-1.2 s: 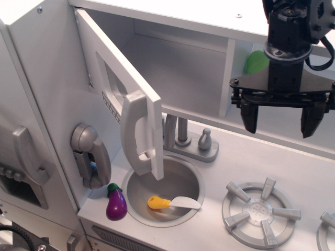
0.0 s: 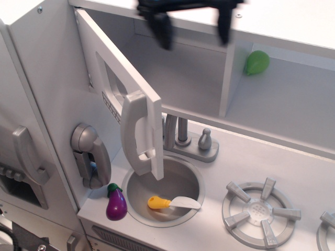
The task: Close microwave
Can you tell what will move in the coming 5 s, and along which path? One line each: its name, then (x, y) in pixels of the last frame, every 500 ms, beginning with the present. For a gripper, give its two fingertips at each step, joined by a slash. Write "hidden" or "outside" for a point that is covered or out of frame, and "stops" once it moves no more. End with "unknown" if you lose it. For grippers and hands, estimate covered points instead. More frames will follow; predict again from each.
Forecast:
white microwave door: (121, 93) (121, 93) (122, 93) (127, 89) (134, 85) (141, 81) (147, 76) (152, 70) (155, 64) stops
black robot gripper: (167, 50)/(224, 44) (110, 44)/(163, 35) (101, 62)/(152, 53) (104, 73)/(153, 67) (98, 74)/(147, 69) (92, 74)/(141, 71) (107, 84)/(152, 82) (122, 80)/(165, 77) (134, 77)/(175, 72) (105, 91)/(152, 90) (52, 88)/(98, 86)

